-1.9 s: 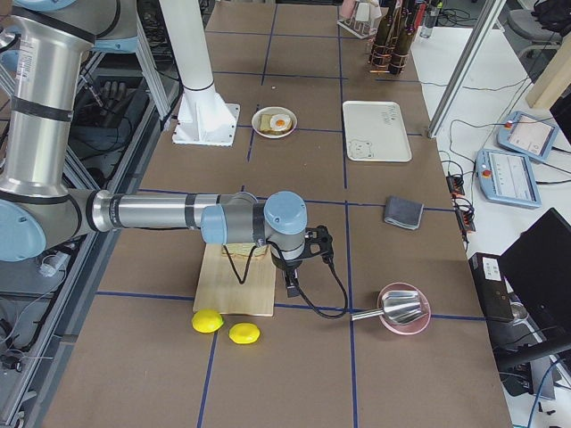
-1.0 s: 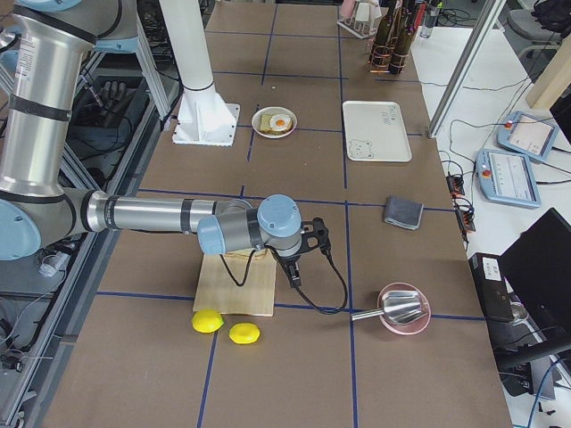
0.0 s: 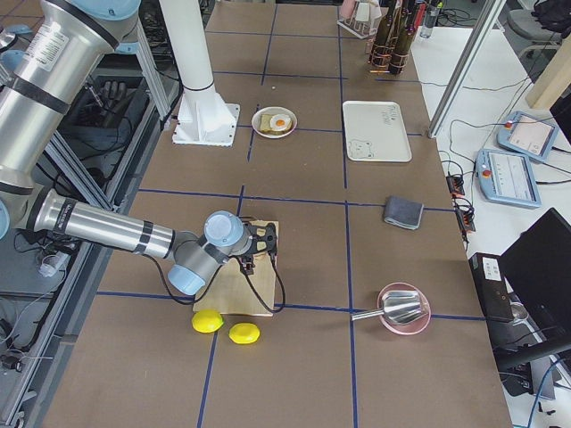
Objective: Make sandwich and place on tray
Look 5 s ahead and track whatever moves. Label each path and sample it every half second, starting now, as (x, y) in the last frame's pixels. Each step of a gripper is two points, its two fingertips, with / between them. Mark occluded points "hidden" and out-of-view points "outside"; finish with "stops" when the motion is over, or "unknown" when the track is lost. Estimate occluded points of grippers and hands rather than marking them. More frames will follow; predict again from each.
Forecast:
top bread slice: (245, 249) (245, 249) (245, 249) (245, 249) (245, 249) (245, 249) hidden hidden (281, 133) (276, 124) (274, 117)
robot's right gripper: (252, 238)/(253, 265) (252, 242)/(252, 266) (253, 242)/(254, 261) (252, 243)/(253, 260) (252, 248)/(252, 257) (251, 249)/(251, 251) (254, 232)/(254, 234) (280, 192)/(280, 193) (295, 142)/(295, 143) (287, 124)/(287, 125) (279, 123)/(279, 124)

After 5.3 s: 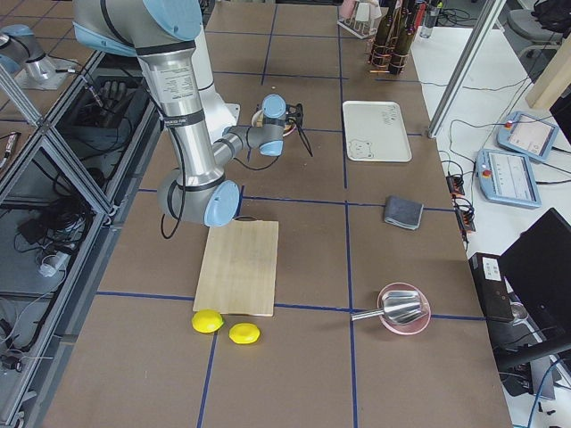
top bread slice: (275, 117) (275, 117) (275, 117) (275, 117) (275, 117) (275, 117) (275, 117) (275, 117) (275, 117) (276, 117) (286, 116)
round white plate: (274, 122) (274, 122) (274, 122) (274, 122) (274, 122) (274, 122) (274, 122) (274, 122) (274, 122) (275, 123) (285, 122)
bread slice with fried egg: (275, 123) (275, 123) (275, 123) (275, 123) (275, 123) (275, 123) (275, 123) (275, 123) (275, 123) (276, 124) (286, 123)
robot's left gripper: outside/(313, 3) outside/(313, 3) outside/(317, 2) outside/(330, 0) (335, 15)/(326, 19) (323, 49)/(317, 54) (298, 82)/(296, 88) (282, 102)/(283, 108) (278, 110)/(279, 114) (278, 113)/(278, 113) (282, 108)/(282, 108)
robot's right gripper: (279, 124)/(279, 125) (286, 120)/(285, 134) (312, 133)/(311, 153) (336, 171)/(342, 192) (332, 236)/(344, 261) (307, 262)/(315, 291) stops

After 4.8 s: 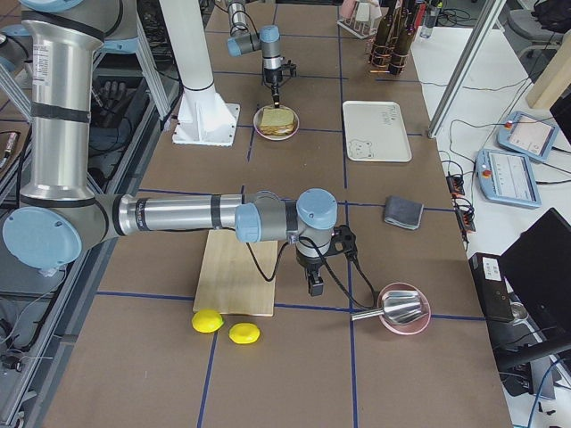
top bread slice: (277, 118) (308, 114) (340, 109) (371, 105) (378, 115) (382, 123) stops
round white plate: (276, 123) (307, 119) (339, 115) (371, 111) (377, 120) (381, 128) stops
bread slice with fried egg: (277, 124) (308, 120) (340, 116) (371, 112) (378, 121) (382, 128) stops
robot's left gripper: (279, 110)/(279, 111) (299, 97)/(299, 97) (332, 87)/(333, 87) (363, 99)/(363, 99) (374, 113)/(374, 113) (374, 114)/(375, 115) (373, 94)/(378, 98) (349, 57)/(348, 63) (334, 19)/(329, 27) (315, 5)/(309, 12) outside/(302, 4)

